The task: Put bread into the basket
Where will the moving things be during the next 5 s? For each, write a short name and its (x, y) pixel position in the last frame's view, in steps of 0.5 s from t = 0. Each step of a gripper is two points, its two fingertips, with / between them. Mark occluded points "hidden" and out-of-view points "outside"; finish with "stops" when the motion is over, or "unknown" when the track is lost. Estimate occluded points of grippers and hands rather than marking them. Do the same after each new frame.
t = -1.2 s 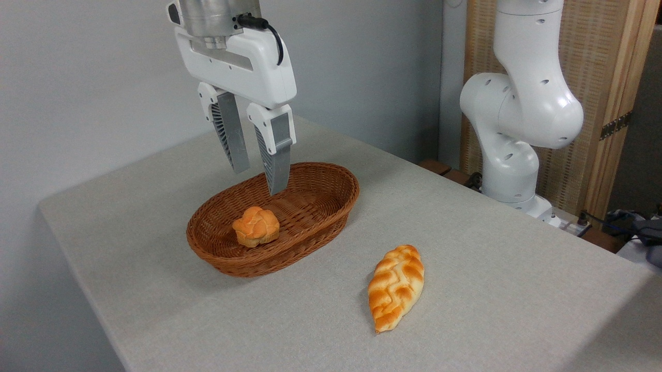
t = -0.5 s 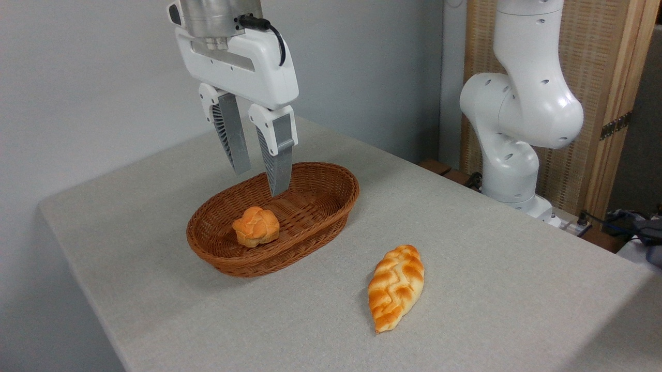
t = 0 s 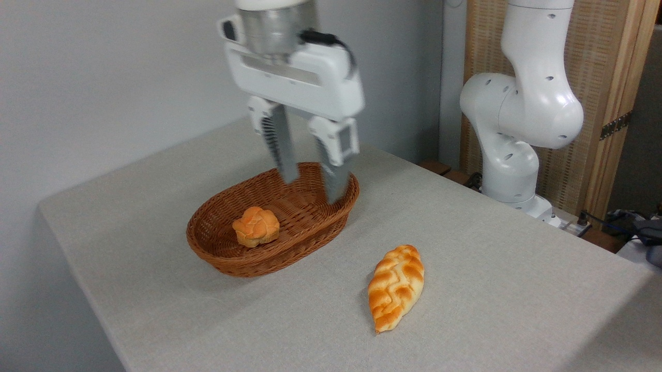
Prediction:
long braided bread: (396, 286) (396, 286) (396, 286) (396, 286) (391, 282) (382, 276) (380, 277) (362, 254) (340, 226) (283, 158) (279, 178)
white gripper with gray fingers: (291, 183)/(334, 203) (349, 219)/(407, 236) (351, 255)/(407, 270) (366, 275)/(418, 289) (370, 281)/(419, 296) (365, 281)/(409, 300) (369, 283)/(397, 296) (351, 262)/(373, 272) (327, 235)/(345, 245) (273, 161)/(290, 170) (264, 168)/(286, 183)

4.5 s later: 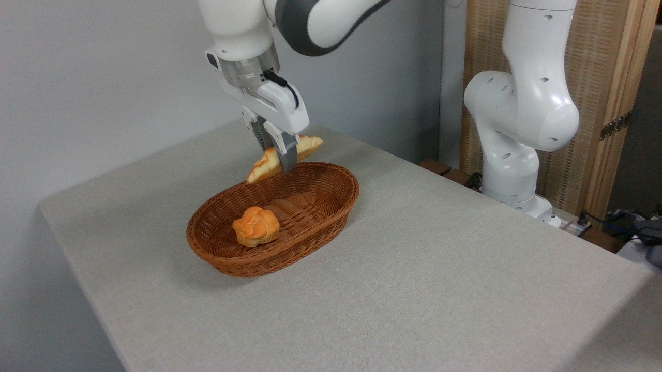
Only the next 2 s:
long braided bread: (283, 158) (279, 178) (275, 195) stops
white gripper with gray fingers: (273, 161)/(290, 170) (264, 168)/(286, 183) (258, 173)/(285, 192) (257, 168)/(287, 187) (243, 162)/(276, 184)

